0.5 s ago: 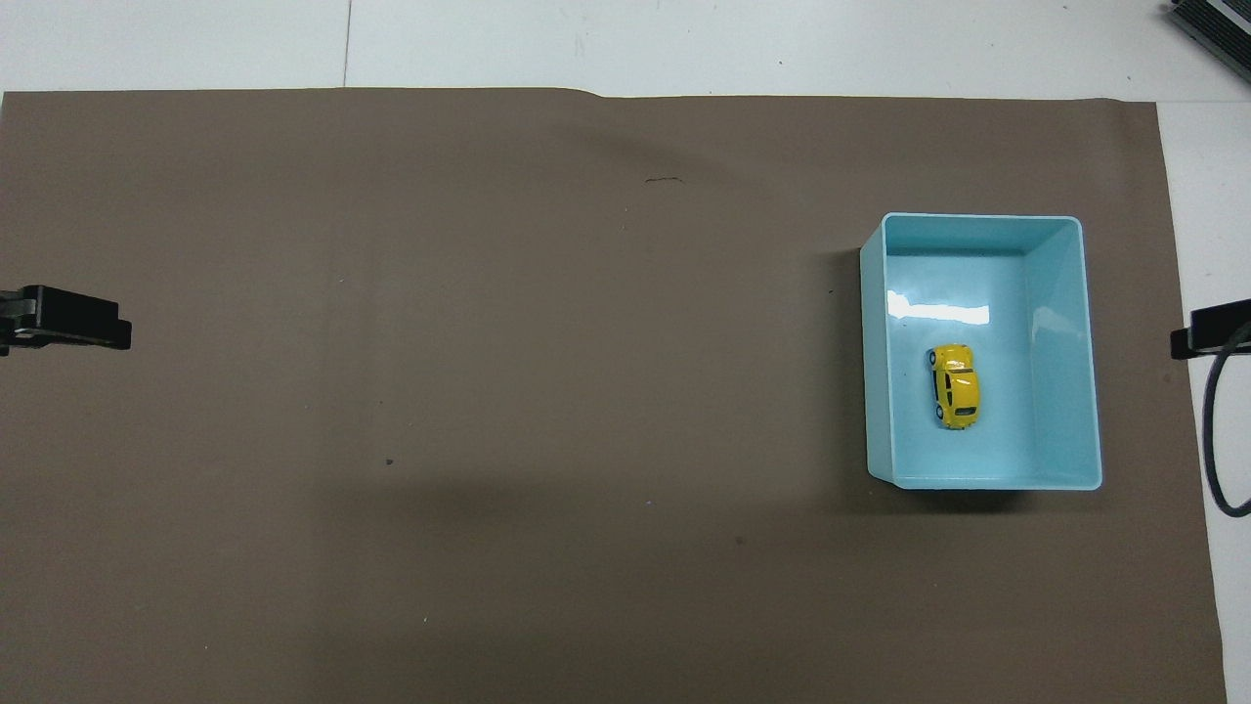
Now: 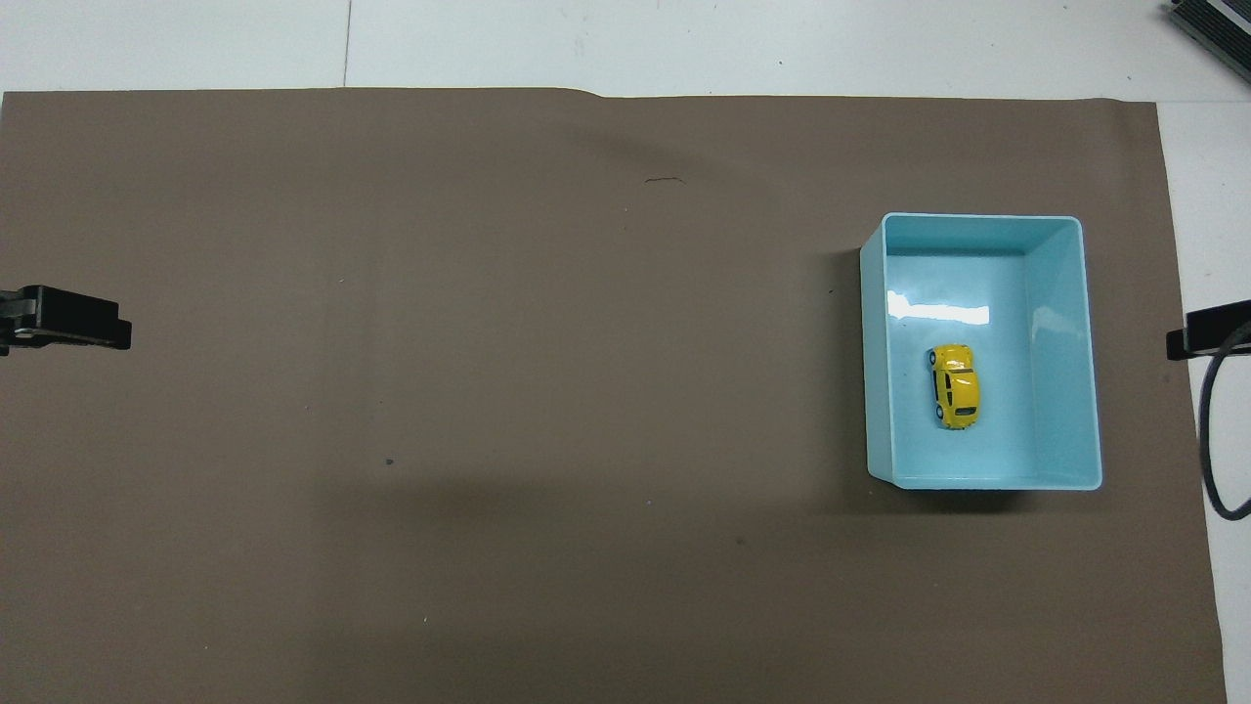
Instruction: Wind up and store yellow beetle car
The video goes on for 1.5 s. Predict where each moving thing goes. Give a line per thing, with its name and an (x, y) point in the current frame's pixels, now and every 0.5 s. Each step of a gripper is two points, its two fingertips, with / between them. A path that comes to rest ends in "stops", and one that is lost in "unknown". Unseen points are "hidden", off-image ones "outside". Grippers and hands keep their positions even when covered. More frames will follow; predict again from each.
robot's right gripper: outside/(1179, 345) outside/(1179, 345) outside/(1166, 350) outside/(1153, 345)

